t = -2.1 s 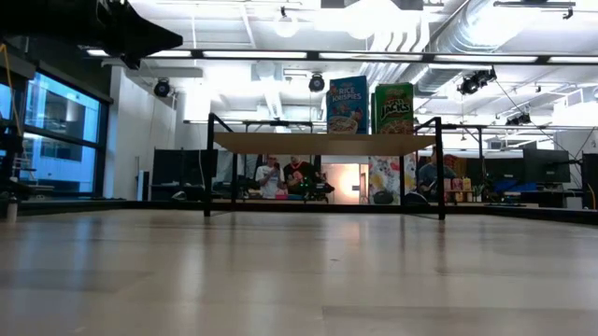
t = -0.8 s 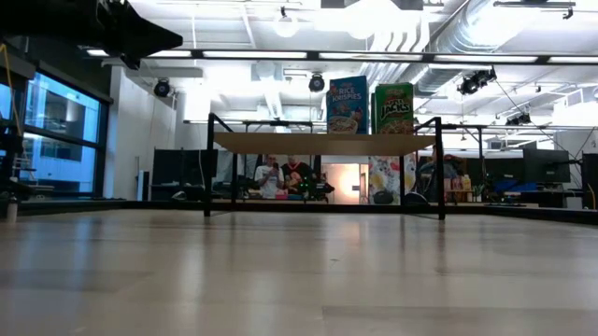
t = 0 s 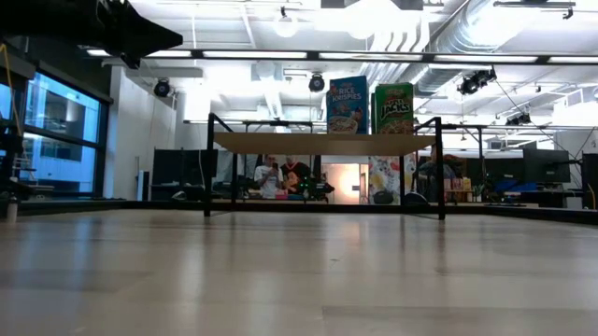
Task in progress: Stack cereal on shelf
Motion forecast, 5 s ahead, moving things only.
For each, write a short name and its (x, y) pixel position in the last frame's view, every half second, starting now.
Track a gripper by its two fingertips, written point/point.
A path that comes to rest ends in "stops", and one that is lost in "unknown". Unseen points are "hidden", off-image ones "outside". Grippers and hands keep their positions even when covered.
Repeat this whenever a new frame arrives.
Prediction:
yellow Corn Pops cereal box: hidden (478, 90) (289, 6) (312, 64) (324, 92) (324, 97) (317, 97) (314, 98) (319, 98) (339, 109) (339, 109)
robot's left gripper: (182, 38)/(182, 38) (182, 11)/(182, 11) outside outside outside outside outside outside outside stops
robot's right gripper: outside (502, 61)/(484, 72) outside (322, 79)/(328, 81) (322, 84)/(328, 86) (328, 92)/(333, 93) (311, 88)/(318, 91) (307, 88)/(318, 92) (283, 88)/(294, 93) (286, 76)/(294, 82) (336, 33)/(341, 38)

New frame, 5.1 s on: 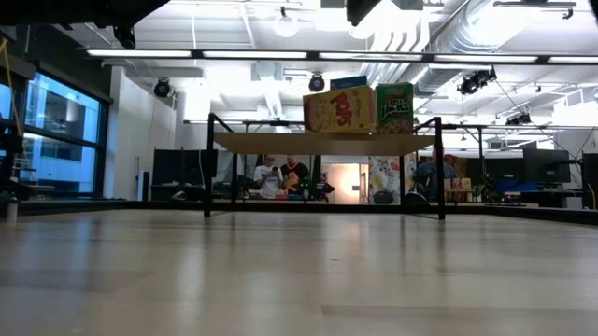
yellow Corn Pops cereal box: (339, 109) (339, 109) (339, 109) (339, 109) (338, 109) (335, 89) (333, 78) (332, 82) (332, 86) (333, 89) (332, 92)
robot's right gripper: (345, 25)/(351, 29) (389, 74)/(395, 77) (373, 96)/(380, 101) (370, 102)/(377, 107) (359, 113)/(366, 118) (360, 113)/(364, 116) (355, 60)/(358, 63) (340, 53)/(343, 55) (349, 67)/(352, 69) (350, 72)/(354, 74) (348, 76)/(352, 79)

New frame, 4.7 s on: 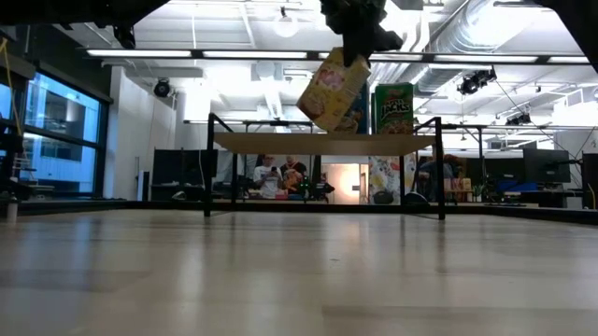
yellow Corn Pops cereal box: (334, 90) (331, 94) (324, 97) (309, 98) (300, 104) stops
robot's left gripper: outside outside (178, 1)/(178, 1) (178, 1)/(178, 1) (178, 1)/(178, 1) (178, 3)/(178, 3) (178, 3)/(178, 3) (178, 9)/(178, 9) (178, 7)/(178, 7) outside (178, 1)/(178, 1)
robot's right gripper: (349, 69)/(353, 71) (347, 80)/(351, 82) (339, 82)/(347, 87) (303, 70)/(313, 77) (290, 61)/(300, 67) (315, 64)/(316, 64) (305, 90)/(305, 90) (304, 99)/(304, 99) (333, 98)/(333, 98) (302, 99)/(302, 99) (302, 101)/(302, 101)

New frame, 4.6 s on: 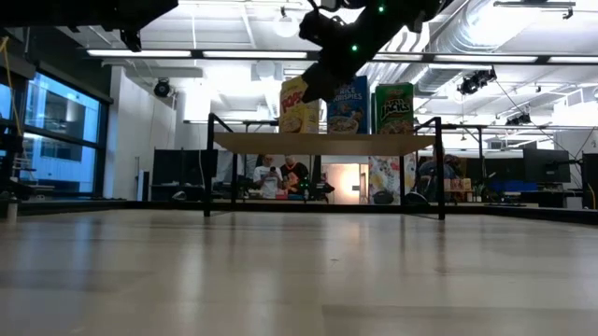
robot's left gripper: (178, 0)/(178, 0) (178, 1)/(178, 1) (178, 1)/(178, 1) (178, 1)/(178, 1) (178, 2)/(178, 2) (179, 3)/(179, 3) (185, 12)/(185, 12) stops
robot's right gripper: (303, 98)/(303, 98) (302, 100)/(302, 100) (299, 101)/(299, 101) (297, 101)/(297, 101) (297, 100)/(297, 100) (293, 109)/(293, 109) (303, 100)/(303, 100) (308, 107)/(308, 107) (301, 116)/(301, 116) (305, 120)/(305, 120) (308, 128)/(308, 128)

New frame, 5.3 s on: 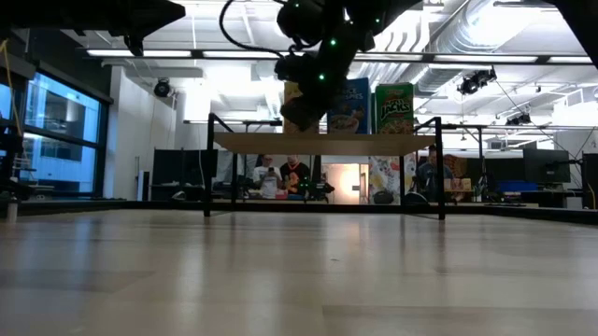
robot's left gripper: (184, 9)/(184, 9) (184, 9)/(184, 9) (183, 13)/(183, 13) (184, 6)/(184, 6) (194, 22)/(194, 16) (195, 14)/outside (165, 15)/outside outside outside outside outside
robot's right gripper: (302, 129)/(302, 129) (297, 122)/(297, 122) (314, 125)/(314, 125) (363, 58)/(363, 58) (369, 18)/(369, 18) (366, 26)/(366, 26) (365, 35)/(365, 35) (365, 35)/(365, 35) (365, 45)/(365, 45) (366, 53)/(366, 53) (366, 55)/(366, 55)

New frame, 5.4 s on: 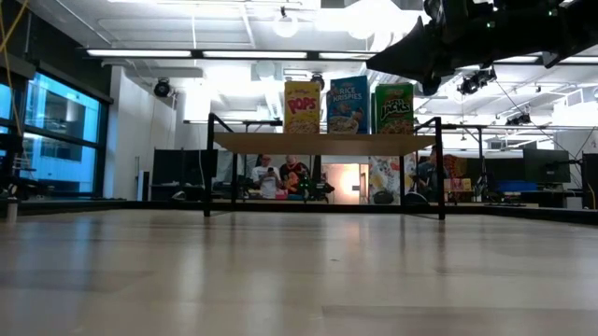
yellow Corn Pops cereal box: hidden hidden hidden (265, 29) (274, 48) (288, 78) (300, 98) (305, 101) stops
robot's left gripper: outside outside outside (229, 16)/(228, 11) (286, 61)/(287, 59) (292, 92)/(293, 92) (299, 93)/(300, 92) (299, 93)/(301, 92) (295, 48)/(299, 49) outside outside

